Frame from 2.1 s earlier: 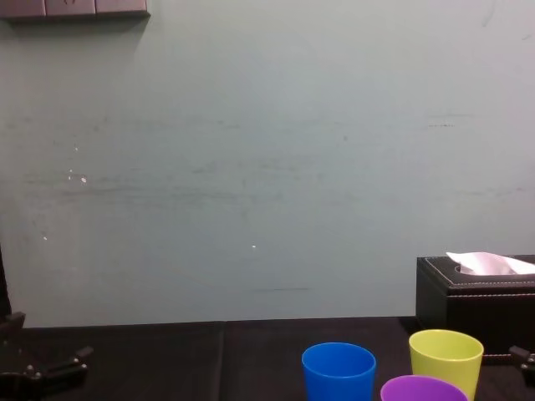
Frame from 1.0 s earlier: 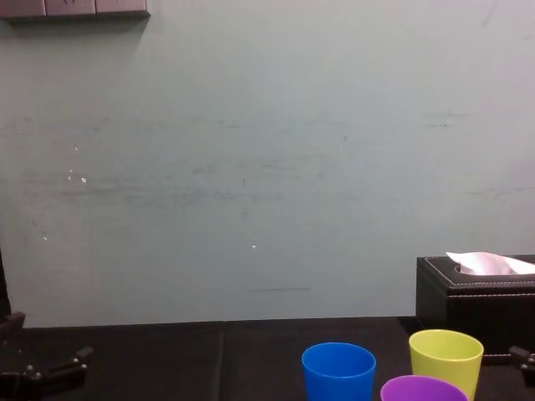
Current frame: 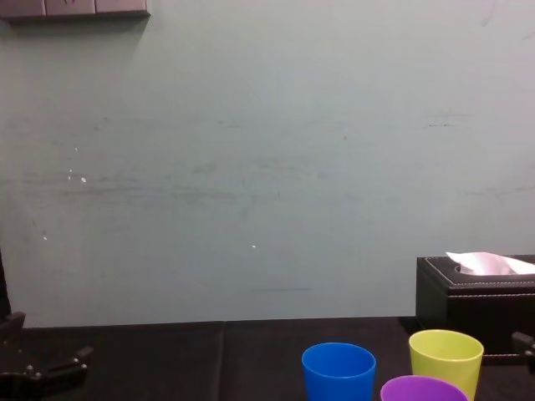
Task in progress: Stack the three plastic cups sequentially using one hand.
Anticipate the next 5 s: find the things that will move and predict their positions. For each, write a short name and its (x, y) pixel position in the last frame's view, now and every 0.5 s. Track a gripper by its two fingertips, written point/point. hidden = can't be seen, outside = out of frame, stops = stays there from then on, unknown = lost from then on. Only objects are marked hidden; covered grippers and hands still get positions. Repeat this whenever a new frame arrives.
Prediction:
purple plastic cup: (424, 399) (424, 399) (424, 399) (424, 399) (424, 399) (424, 399) (424, 399) (426, 395) (433, 384) (439, 372) (412, 307)
right gripper: (516, 340)/(533, 313) outside outside outside outside outside outside (403, 398)/(465, 393) (403, 390)/(462, 373) (404, 382)/(458, 353) (374, 306)/(424, 281)

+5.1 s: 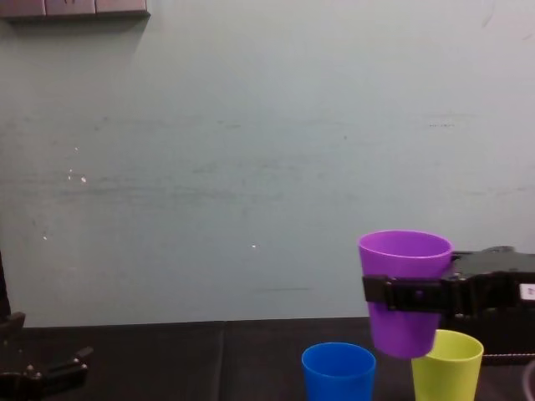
purple plastic cup: (405, 291) (366, 285) (352, 300) (345, 314) (339, 326) (338, 350) (338, 373) (339, 378) stops
right gripper: (366, 287)/(415, 264) (331, 283)/(376, 261) (318, 299)/(361, 276) (312, 314)/(354, 290) (306, 328)/(348, 303) (302, 333)/(348, 304) (302, 334)/(351, 303) (360, 312)/(414, 283) (409, 344)/(466, 317) (452, 392)/(512, 368) (449, 395)/(506, 370)

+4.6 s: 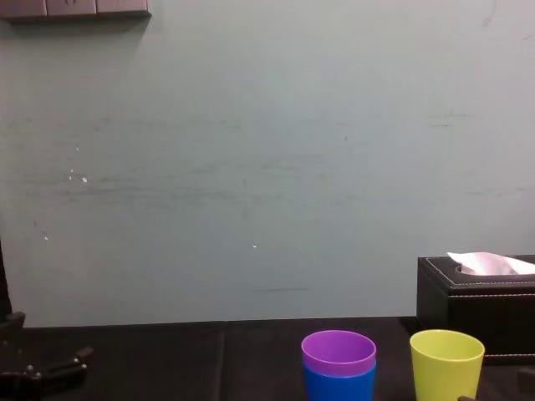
yellow-green plastic cup: (446, 376) (446, 376) (446, 376) (446, 376) (446, 375) (447, 363) (440, 302) (388, 245) (348, 262) (344, 283) (342, 306)
right gripper: (461, 399)/(521, 378) (447, 393)/(502, 369) (433, 385)/(483, 360) (419, 377)/(464, 351) (422, 374)/(463, 351) (425, 360)/(464, 340) (418, 295)/(456, 279) (367, 237)/(405, 223) (327, 254)/(365, 238) (322, 275)/(360, 258) (320, 300)/(358, 280)

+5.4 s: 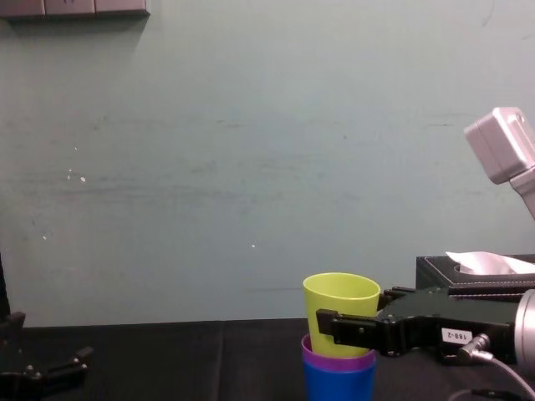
yellow-green plastic cup: (341, 324) (341, 326) (338, 368) stops
right gripper: (320, 321)/(358, 299) (318, 323)/(357, 301) (324, 317)/(380, 291) (374, 288)/(434, 269) (418, 328)/(482, 305) (424, 370)/(487, 343) (419, 375)/(481, 347) stops

